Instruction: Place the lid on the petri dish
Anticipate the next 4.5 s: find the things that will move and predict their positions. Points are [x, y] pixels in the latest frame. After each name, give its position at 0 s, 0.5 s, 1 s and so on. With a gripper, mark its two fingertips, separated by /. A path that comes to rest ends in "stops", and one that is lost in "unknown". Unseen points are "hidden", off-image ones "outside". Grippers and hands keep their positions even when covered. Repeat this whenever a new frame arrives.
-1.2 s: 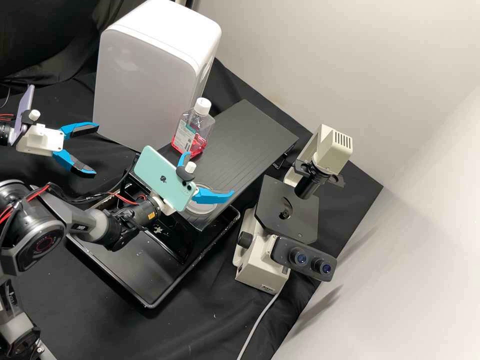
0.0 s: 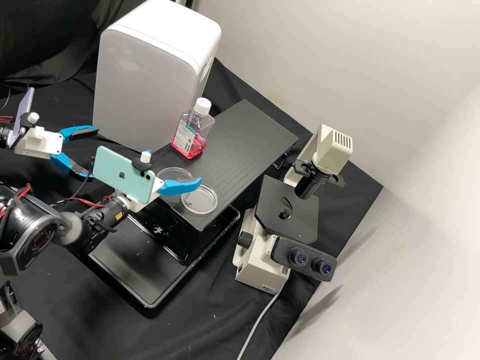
clear round petri dish lid: [175, 181] [175, 181] [175, 181] [175, 181] [175, 181] [176, 181] [177, 182] [188, 190] [198, 195] [200, 196]
robot's left gripper: [88, 175]/[94, 130] [88, 175]/[94, 130] [88, 175]/[94, 130] [89, 174]/[94, 130] [89, 174]/[94, 130] [89, 174]/[94, 130] [89, 174]/[94, 130] [89, 174]/[94, 130] [90, 173]/[95, 130] [86, 163]/[82, 113]
robot's right gripper: [198, 179]/[148, 150] [199, 194]/[153, 163] [194, 188]/[162, 167] [194, 189]/[162, 168] [195, 190]/[163, 169] [210, 204]/[181, 176] [215, 216]/[189, 183] [219, 218]/[180, 173] [216, 215]/[175, 174] [207, 220]/[166, 177]

